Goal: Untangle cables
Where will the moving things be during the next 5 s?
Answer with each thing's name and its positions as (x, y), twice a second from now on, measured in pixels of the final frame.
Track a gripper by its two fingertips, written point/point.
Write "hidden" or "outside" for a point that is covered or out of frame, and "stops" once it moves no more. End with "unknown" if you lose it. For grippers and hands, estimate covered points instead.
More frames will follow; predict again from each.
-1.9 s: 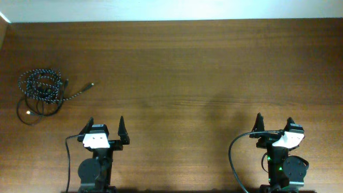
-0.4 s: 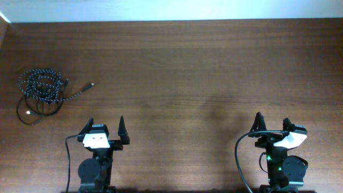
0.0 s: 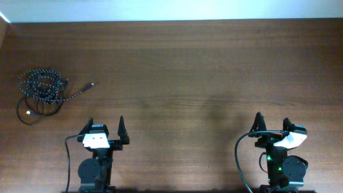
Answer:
black-and-white braided cable: (44, 86) (44, 86) (44, 86) (44, 86) (44, 86) (45, 88) (76, 87) (115, 92) (147, 101) (147, 101) (151, 101)
thick black cable: (44, 103) (44, 103) (44, 103) (44, 103) (44, 103) (45, 102) (75, 101) (112, 106) (141, 116) (141, 116) (145, 116)
thin black cable: (40, 99) (40, 99) hidden hidden (40, 99) (40, 99) (73, 96) (112, 101) (140, 111) (140, 111) (144, 111)
robot's left gripper: (93, 118)/(122, 117) (83, 114)/(115, 112) (94, 77)/(125, 78) (28, 121)/(42, 92) (24, 113)/(37, 95) (35, 101)/(40, 93) (43, 82)/(43, 82) (128, 72)/(128, 72) (128, 97)/(147, 87) (103, 76)/(124, 72) (134, 89)/(135, 89)

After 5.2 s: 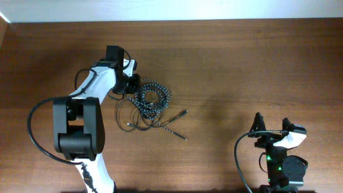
black-and-white braided cable: (152, 101) (152, 97) (150, 76) (145, 99) (144, 102) (151, 111) (167, 122) (179, 123) (179, 122) (177, 123) (161, 125)
thick black cable: (146, 115) (147, 112) (153, 90) (155, 109) (156, 111) (157, 117) (163, 123) (169, 121) (170, 120) (171, 119) (215, 95)
thin black cable: (146, 110) (146, 107) (147, 87) (141, 106) (140, 108) (147, 115) (165, 122) (178, 125) (178, 126) (178, 125) (161, 124)
robot's left gripper: (137, 89)/(137, 89) (137, 91)/(137, 91) (134, 64)/(134, 64) (126, 75)/(126, 75) (128, 79)/(128, 79) (128, 80)/(128, 80) (117, 82)/(144, 87) (160, 94)/(172, 95) (149, 119)/(168, 106) (161, 126)/(174, 114) (140, 118)/(141, 118)
robot's right gripper: (258, 114)/(283, 119) (238, 120)/(254, 119) (225, 133)/(235, 126) (211, 134)/(216, 116) (164, 112)/(172, 100) (168, 109)/(168, 109) (179, 107)/(179, 106) (183, 92)/(183, 91) (183, 88)/(184, 88) (182, 91)/(182, 90) (248, 48)/(248, 48)

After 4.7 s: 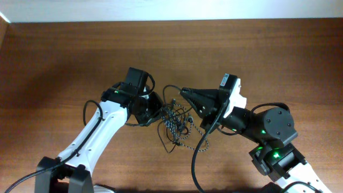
black-and-white braided cable: (177, 124) (151, 125) (147, 125) (147, 126) (147, 126) (155, 114) (150, 93) (137, 93) (142, 100) (136, 95) (136, 90)
thick black cable: (171, 118) (243, 80) (260, 67) (309, 83) (319, 85) stops
thin black cable: (178, 125) (150, 122) (146, 122) (146, 123) (146, 123) (156, 114) (156, 95) (150, 93) (156, 91) (152, 84) (154, 82)
robot's left gripper: (165, 115)/(165, 114) (135, 117)/(135, 117) (131, 115)/(131, 115) (131, 116)/(131, 115) (131, 116)/(131, 115) (140, 103)/(140, 102) (134, 98)/(134, 98) (120, 93)/(120, 93) (120, 107)/(120, 106) (86, 117)/(86, 116) (145, 95)/(146, 95)
robot's right gripper: (183, 90)/(183, 90) (265, 49)/(265, 49) (305, 20)/(305, 20) outside (301, 37)/(321, 45) (277, 52)/(296, 44) (194, 103)/(204, 93) (164, 101)/(169, 90) (171, 86)/(171, 86) (233, 65)/(234, 65) (212, 84)/(220, 79)

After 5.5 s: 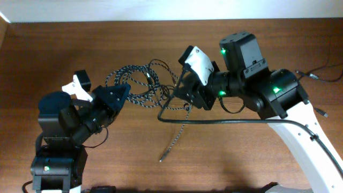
black-and-white braided cable: (145, 90) (135, 87) (140, 93) (144, 60) (147, 70) (149, 81) (152, 84) (166, 90) (180, 96) (168, 108) (147, 117)
thin black cable: (162, 85) (150, 84) (154, 88) (160, 78) (160, 84) (160, 90) (162, 92) (173, 90) (185, 87) (178, 92) (158, 98)
robot's left gripper: (128, 87)/(128, 86) (119, 85)/(119, 85) (130, 89)/(130, 89) (128, 55)/(128, 55) (136, 77)/(136, 77) (137, 80)/(137, 80) (137, 82)/(137, 83) (135, 85)/(137, 86) (146, 96)/(157, 100) (168, 99)/(169, 99) (122, 116)/(122, 115)
robot's right gripper: (175, 93)/(181, 83) (160, 102)/(164, 94) (154, 99)/(154, 99) (164, 115)/(165, 115) (165, 101)/(173, 94) (167, 82)/(174, 77) (158, 83)/(166, 76) (172, 74)/(172, 74) (190, 65)/(190, 65) (175, 79)/(175, 79) (258, 57)/(261, 57)

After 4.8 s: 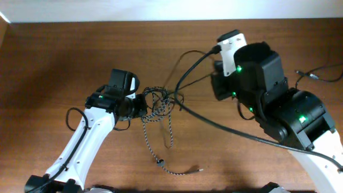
black-and-white braided cable: (158, 116) (136, 116) (133, 103) (130, 99) (121, 104) (117, 106) (117, 105) (116, 105) (131, 110) (152, 117) (160, 109)
thin black cable: (174, 94) (142, 97) (141, 81) (146, 84) (179, 110) (187, 112) (266, 111) (297, 125) (301, 139) stops
robot's left gripper: (143, 110)/(143, 110) (127, 107)/(127, 107) (131, 88)/(131, 88) (128, 83)/(128, 83) (115, 93)/(115, 93) (107, 97)/(107, 97) (106, 98)/(106, 98) (106, 98)/(106, 98) (109, 99)/(109, 99) (138, 107)/(138, 107) (138, 107)/(139, 107)
robot's right gripper: (217, 64)/(217, 64) (222, 72)/(233, 72) (165, 85)/(169, 85) (142, 90)/(151, 93) (206, 102)/(206, 102) (212, 95)/(213, 95) (329, 110)/(329, 110) (316, 106)/(327, 113) (225, 90)/(239, 96) (166, 100)/(175, 96) (162, 102)/(162, 102)

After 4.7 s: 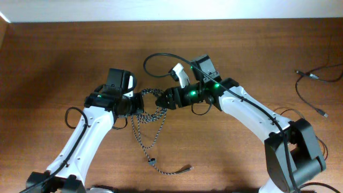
black-and-white braided cable: (152, 116) (166, 104) (214, 75) (252, 52) stops
robot's left gripper: (138, 107)/(138, 106) (128, 114)/(149, 109) (127, 113)/(151, 107) stops
robot's right gripper: (156, 103)/(167, 101) (173, 88)/(173, 88) (267, 25)/(267, 25) (265, 42)/(281, 55) (274, 10)/(302, 18) (312, 97)/outside outside outside (280, 127)/(314, 117) (251, 114)/(276, 116) (249, 116)/(273, 119)

